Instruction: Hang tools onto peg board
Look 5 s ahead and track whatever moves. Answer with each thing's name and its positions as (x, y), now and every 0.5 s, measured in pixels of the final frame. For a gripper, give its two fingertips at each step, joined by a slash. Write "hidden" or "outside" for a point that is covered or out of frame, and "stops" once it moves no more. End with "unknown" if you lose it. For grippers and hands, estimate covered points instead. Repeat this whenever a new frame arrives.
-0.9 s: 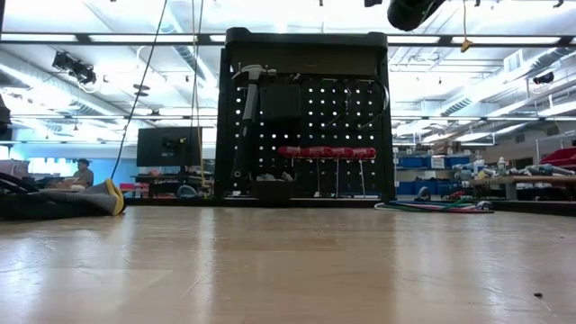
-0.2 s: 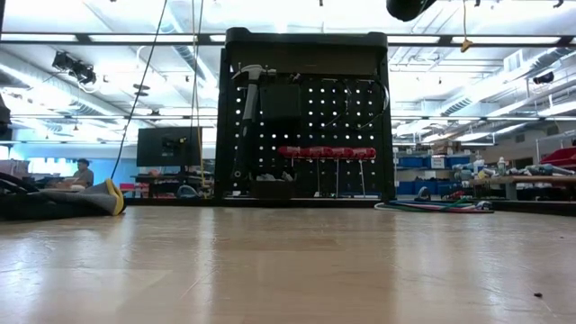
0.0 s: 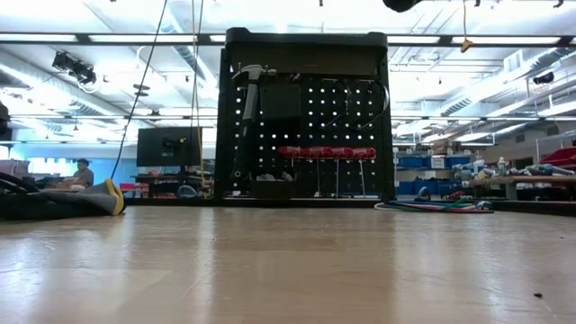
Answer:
black spirit level: hidden (301, 5) (301, 16) (307, 34) hidden hidden hidden hidden hidden hidden hidden
robot's left gripper: outside outside outside outside outside outside outside (224, 30)/(217, 4) (197, 17)/outside (175, 42)/(162, 21) (174, 84)/(165, 68)
robot's right gripper: outside outside (304, 7)/(307, 9) (296, 29)/(300, 31) (295, 29)/(300, 31) (295, 23)/(307, 29) outside (335, 10)/(332, 25) outside outside/(443, 11) (441, 68)/(437, 73)

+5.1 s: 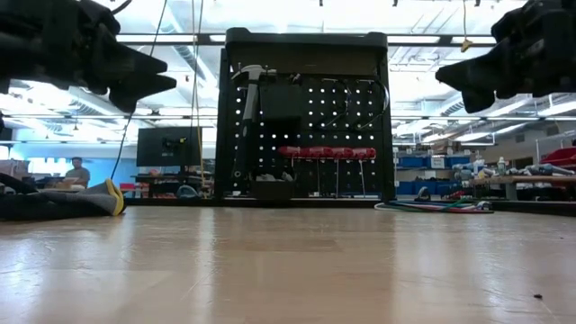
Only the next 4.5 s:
robot's left gripper: (174, 82)/(165, 66) (168, 88)/(160, 72) (165, 89)/(152, 75) (151, 82)/(136, 74) (144, 61)/(129, 51) (144, 52)/(129, 38) stops
robot's right gripper: (440, 67)/(437, 71) (454, 61)/(452, 64) (457, 79)/(455, 81) (457, 78)/(455, 80) stops

